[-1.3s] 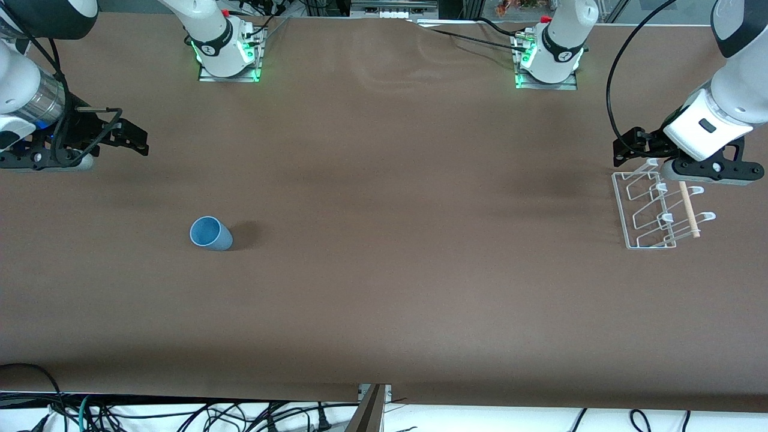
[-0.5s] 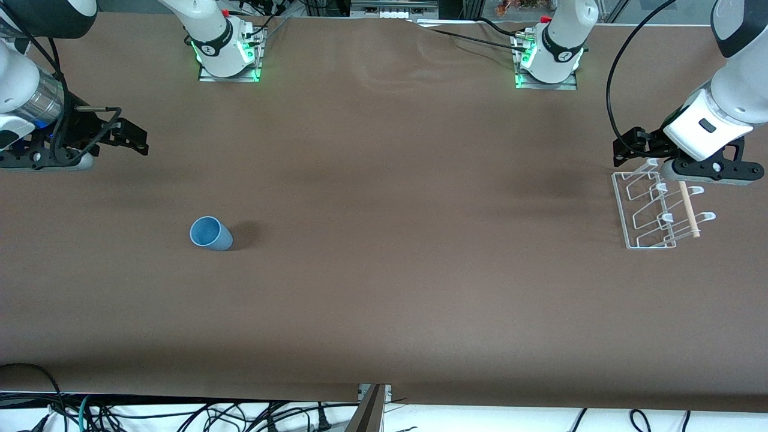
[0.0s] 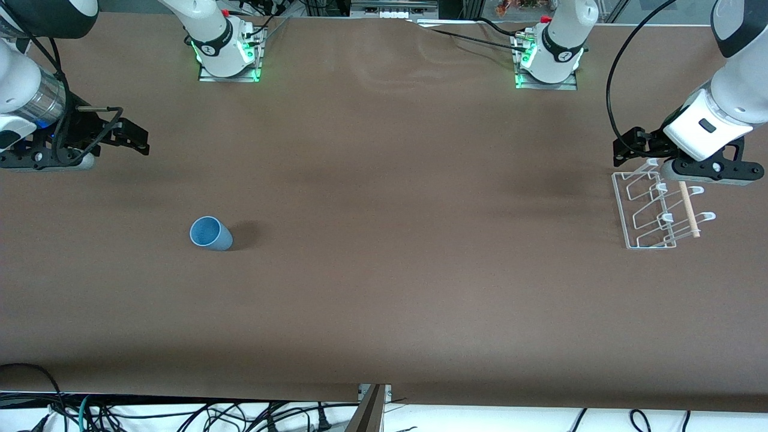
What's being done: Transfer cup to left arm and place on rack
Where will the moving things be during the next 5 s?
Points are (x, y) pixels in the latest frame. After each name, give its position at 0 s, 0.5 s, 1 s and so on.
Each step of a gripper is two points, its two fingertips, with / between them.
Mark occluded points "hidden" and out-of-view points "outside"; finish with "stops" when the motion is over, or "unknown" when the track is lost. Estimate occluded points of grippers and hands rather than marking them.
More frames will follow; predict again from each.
blue plastic cup: (211, 233) (211, 233) (211, 233) (211, 233) (212, 231) (213, 230) (215, 229) (241, 222) (301, 214) (368, 204) (427, 192)
robot's left gripper: (616, 162)/(662, 166) (616, 162)/(662, 166) (616, 162)/(662, 166) (616, 162)/(662, 166) (616, 161)/(663, 165) (617, 160)/(663, 164) (617, 160)/(663, 164) (617, 160)/(663, 164) (599, 160)/(643, 166) (551, 149)/(589, 167) (525, 153)/(549, 190)
robot's right gripper: (101, 152)/(146, 151) (102, 153)/(147, 152) (121, 169)/(163, 167) (151, 212)/(188, 207) (173, 224)/(206, 220) (187, 229)/(209, 226) (204, 233)/(206, 233) (230, 224)/(231, 224) (292, 212)/(294, 212) (383, 198)/(385, 199) (426, 181)/(427, 183)

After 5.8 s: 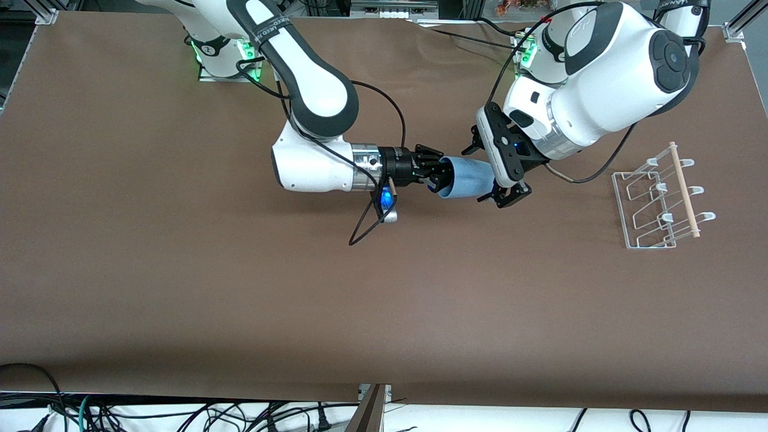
blue plastic cup: (467, 178) (469, 180) (469, 180) (471, 180) (491, 183) (532, 186) hidden hidden hidden (679, 160) (675, 150)
robot's left gripper: (465, 155)/(480, 198) (475, 163)/(484, 205) (478, 170)/(482, 200) (477, 171)/(482, 201) (496, 171)/(502, 202) (556, 169)/(562, 199) (632, 161)/(640, 192) (673, 176)/(683, 205) (680, 159)/(699, 182) (683, 142)/(702, 164) (678, 134)/(694, 156)
robot's right gripper: (467, 166)/(468, 168) (471, 168)/(472, 170) (473, 169)/(474, 170) (472, 164)/(477, 173) (436, 177)/(448, 207) (324, 202)/(341, 227) (195, 214)/(210, 238) (137, 192)/(162, 208) (103, 164)/(142, 174) (81, 161)/(124, 170) (81, 161)/(126, 164)

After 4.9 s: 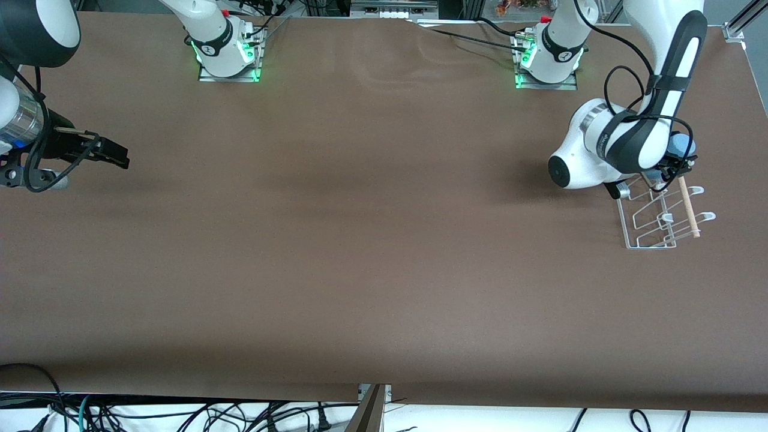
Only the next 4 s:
robot's left gripper: (679, 136)/(695, 157) (675, 136)/(691, 156) (675, 135)/(691, 156) (675, 134)/(691, 155) (670, 134)/(683, 155) (670, 145)/(682, 167) (664, 144)/(680, 174) (638, 144)/(668, 168) (599, 155)/(637, 173)

